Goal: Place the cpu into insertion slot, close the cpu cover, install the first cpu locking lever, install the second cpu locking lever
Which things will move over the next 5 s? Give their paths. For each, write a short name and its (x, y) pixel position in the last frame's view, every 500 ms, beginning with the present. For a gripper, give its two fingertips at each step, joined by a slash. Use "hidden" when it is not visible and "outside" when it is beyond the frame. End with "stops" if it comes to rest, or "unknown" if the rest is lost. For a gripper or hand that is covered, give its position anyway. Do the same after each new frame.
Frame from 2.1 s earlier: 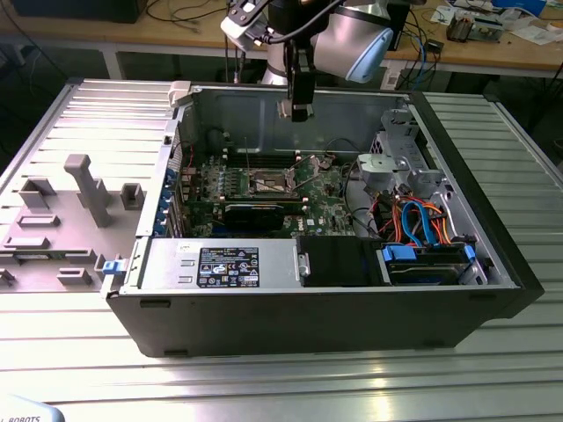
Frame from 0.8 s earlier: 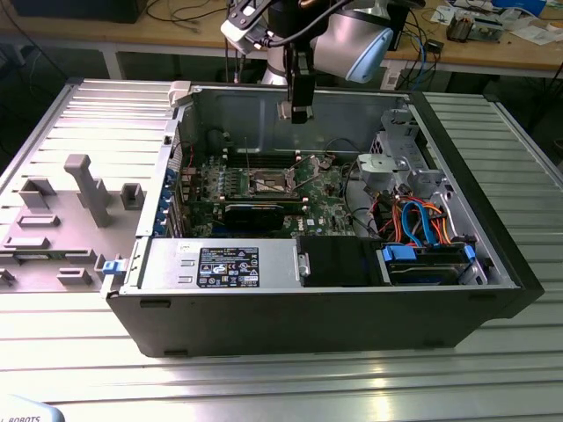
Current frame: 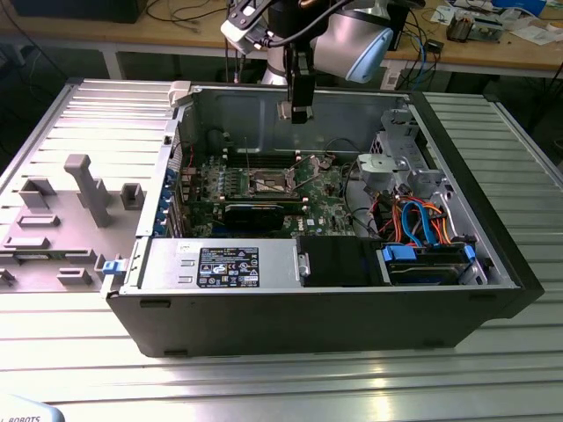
square cpu chip: (296, 111) (293, 115) (292, 119) (291, 122) (291, 122) (291, 123) (290, 126) (289, 129) stops
gripper: (298, 122)/(295, 105) (297, 125)/(294, 108) (293, 133)/(291, 116) (293, 134)/(291, 116) (293, 134)/(291, 116) (293, 134)/(291, 117) (293, 137)/(290, 120) (292, 141)/(290, 123) stops

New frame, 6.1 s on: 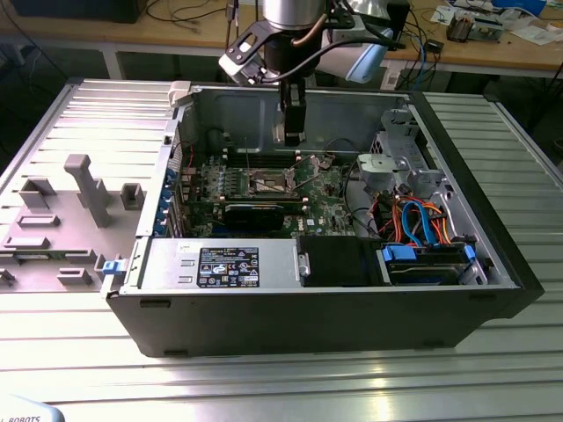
square cpu chip: (289, 134) (288, 138) (287, 144) (287, 145) (287, 145) (287, 145) (286, 148) (282, 153) stops
gripper: (291, 145)/(289, 128) (291, 150)/(289, 132) (289, 155)/(287, 138) (289, 156)/(287, 138) (289, 156)/(287, 139) (289, 156)/(287, 139) (288, 160)/(286, 142) (284, 164)/(282, 146) stops

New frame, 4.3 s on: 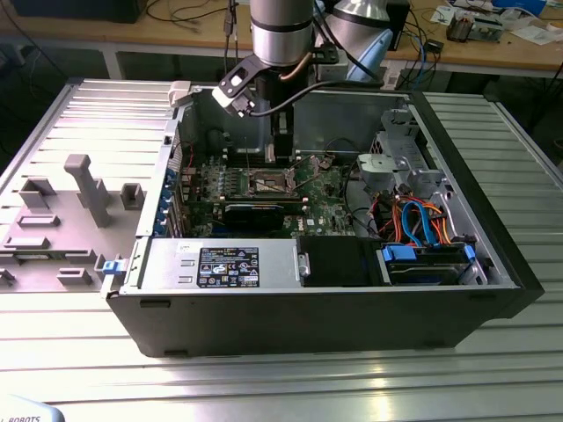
square cpu chip: (281, 154) (280, 154) (280, 155) (280, 155) (280, 156) (280, 157) (280, 158) (280, 160) (278, 162) (278, 165) (277, 167)
gripper: (282, 165)/(281, 147) (282, 165)/(281, 148) (282, 166)/(281, 148) (282, 166)/(281, 148) (282, 166)/(281, 148) (282, 168)/(281, 150) (282, 169)/(281, 152) (281, 170)/(281, 153) (280, 174)/(280, 156) (278, 177)/(277, 159) (277, 180)/(276, 163)

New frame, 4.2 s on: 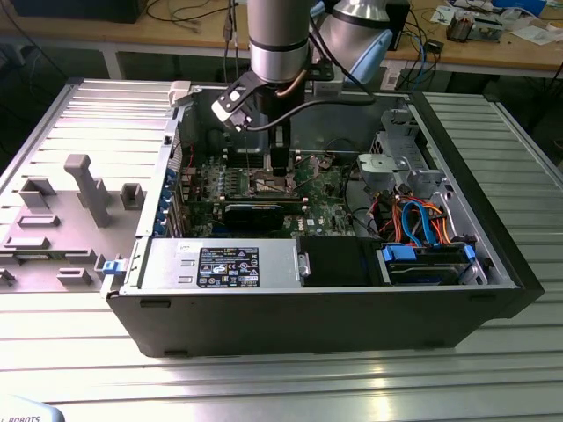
square cpu chip: (278, 164) (277, 166) (276, 168) (276, 170) (275, 171) (275, 172) (274, 174) stops
gripper: (280, 175)/(279, 157) (277, 178)/(276, 161) (277, 181)/(276, 164) (277, 181)/(276, 164) (277, 181)/(276, 164) (277, 182)/(276, 164) (276, 185)/(275, 168) stops

